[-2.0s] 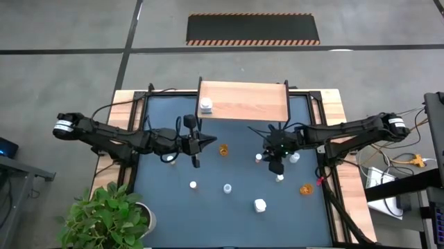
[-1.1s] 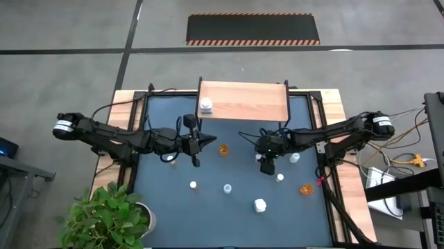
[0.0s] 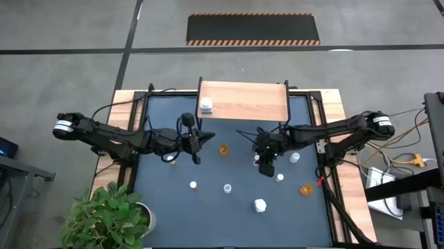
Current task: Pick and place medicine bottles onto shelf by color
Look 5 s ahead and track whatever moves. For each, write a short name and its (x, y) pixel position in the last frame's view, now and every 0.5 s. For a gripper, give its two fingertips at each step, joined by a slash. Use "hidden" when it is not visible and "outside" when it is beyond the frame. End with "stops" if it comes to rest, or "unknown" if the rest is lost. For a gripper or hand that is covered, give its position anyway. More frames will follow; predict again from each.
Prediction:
small pink bottle with white cap: (257, 160) (249, 143) (237, 124) (234, 111) hidden hidden hidden hidden hidden hidden (235, 111)
robot's right gripper: (254, 163)/(254, 159) (246, 144)/(247, 140) (235, 122)/(237, 118) (230, 112)/(232, 108) (232, 109)/(234, 106) (233, 111)/(234, 107) (233, 111)/(235, 107) (232, 113)/(235, 106) (233, 110)/(236, 104) (244, 122)/(245, 116) (254, 154)/(253, 147)

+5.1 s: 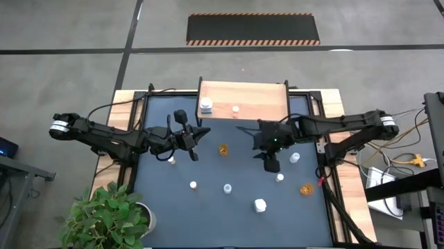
robot's right gripper: (252, 157)/(251, 150) (234, 157)/(232, 148) (223, 157)/(222, 149) (222, 157)/(221, 151) (222, 155)/(221, 153) (226, 157)/(226, 157) (245, 157)/(245, 157) (268, 122)/(268, 122) (272, 116)/(272, 116) stops

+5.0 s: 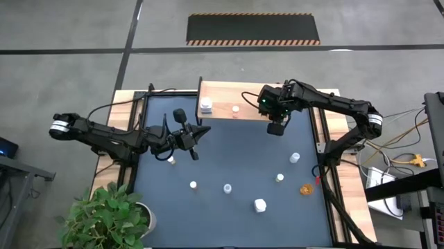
robot's left gripper: (210, 127)/(210, 127) (210, 127)/(210, 127) (210, 127)/(210, 127) (210, 127)/(210, 127) (210, 127)/(210, 127) (210, 127)/(210, 127) (210, 127)/(210, 127) (210, 127)/(210, 127) (210, 127)/(210, 127) (215, 136)/(215, 137) (217, 138)/(217, 138)
robot's right gripper: (270, 115)/(270, 115) (269, 115)/(270, 110) (270, 115)/(271, 109) (270, 110)/(271, 105) (271, 116)/(272, 114) (271, 115)/(271, 115) (269, 113)/(269, 113) (266, 117)/(266, 117) (255, 147)/(255, 147) (243, 160)/(243, 160) (236, 178)/(234, 170)

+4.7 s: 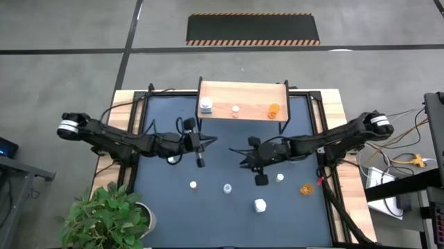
round white bottle: (228, 189) (228, 189) (227, 189) (227, 188) (227, 188) (237, 172) (241, 144) (246, 120) (254, 108) stops
robot's right gripper: (239, 167)/(238, 165) (233, 185)/(230, 175) (227, 194)/(224, 184) (226, 194)/(223, 186) (225, 193)/(223, 187) (235, 175)/(234, 168) (243, 146)/(243, 139) (242, 119)/(243, 113) (251, 106)/(254, 101) (251, 110)/(253, 105) (251, 110)/(253, 105)

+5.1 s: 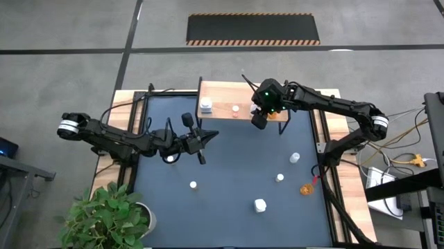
robot's right gripper: (251, 111)/(253, 105) (250, 109)/(253, 102) (252, 107)/(256, 100) (260, 125)/(263, 117) (274, 155)/(275, 146) (275, 180)/(274, 171) (280, 181)/(280, 172) (278, 183)/(278, 173) (278, 182)/(278, 174) (278, 182)/(278, 175) (275, 183)/(275, 177)

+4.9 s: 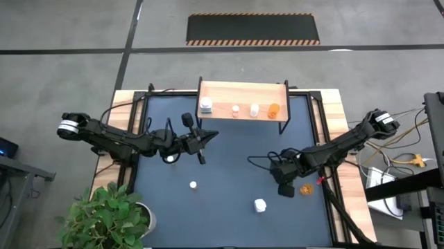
small green bottle with white cap: hidden hidden hidden hidden hidden hidden hidden (261, 161) (246, 127) (234, 100) hidden
robot's right gripper: (276, 183)/(277, 176) (273, 183)/(273, 176) (271, 177)/(271, 170) (280, 183)/(280, 172) (277, 184)/(277, 175) (277, 182)/(277, 176) (275, 182)/(275, 177) (260, 167)/(260, 161) (239, 127)/(240, 121) (236, 95)/(238, 90) (240, 93)/(242, 88)

